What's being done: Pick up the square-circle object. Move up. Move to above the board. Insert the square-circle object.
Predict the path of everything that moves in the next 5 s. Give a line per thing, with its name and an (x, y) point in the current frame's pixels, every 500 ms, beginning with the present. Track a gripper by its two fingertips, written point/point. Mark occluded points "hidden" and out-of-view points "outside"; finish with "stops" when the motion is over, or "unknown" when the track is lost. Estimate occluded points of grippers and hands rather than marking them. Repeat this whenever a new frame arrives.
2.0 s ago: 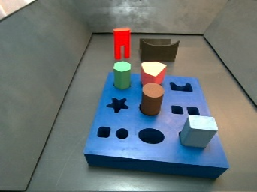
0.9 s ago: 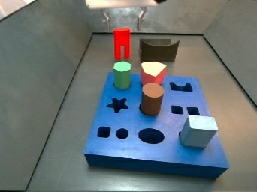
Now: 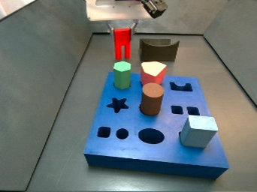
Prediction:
red two-legged square-circle peg: (122, 43) (122, 43) (120, 45) (120, 35) (119, 23) (117, 6) (116, 0) hidden hidden hidden hidden
gripper: (129, 40)/(118, 41) (129, 41)/(118, 42) (127, 42)/(116, 43) (127, 35)/(116, 35) (126, 21)/(114, 22) (125, 2)/(112, 2) outside outside outside outside outside

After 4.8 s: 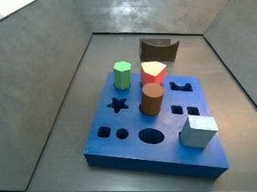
red two-legged square-circle peg: hidden (92, 0) (99, 34) (105, 68) (112, 103) (115, 81) (110, 76) (110, 85) (121, 95) (124, 100) (123, 104)
gripper: outside outside (110, 41)/(83, 37) (121, 84)/(95, 78) (127, 101)/(103, 97) (135, 81)/(109, 78) (129, 74)/(102, 71) (124, 81)/(96, 79) (138, 95)/(112, 91) (139, 100)/(116, 95) (137, 105)/(114, 100)

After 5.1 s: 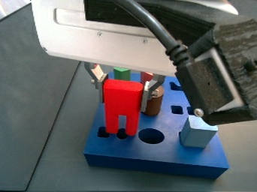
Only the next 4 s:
red two-legged square-circle peg: (122, 105) (119, 109) (118, 108) (115, 108) (113, 108) (110, 108) (109, 110) (100, 112) (95, 112)
blue board with shaped holes: (155, 122) (155, 122) (154, 122) (153, 118) (151, 115) (148, 110) (145, 106) (138, 106) (135, 107)
brown cylinder: (152, 99) (152, 99) (152, 99) (150, 96) (149, 94) (145, 89) hidden hidden hidden
light blue rectangular block: (198, 131) (198, 131) (198, 131) (195, 127) (193, 124) (188, 118) (186, 113) (177, 112) (173, 114)
gripper: (137, 106)/(113, 101) (132, 110)/(109, 105) (132, 108)/(109, 104) (128, 109)/(106, 104) (124, 112)/(102, 108) (121, 108)/(101, 105) (121, 110)/(102, 108) (113, 113)/(94, 111) (108, 114)/(89, 111)

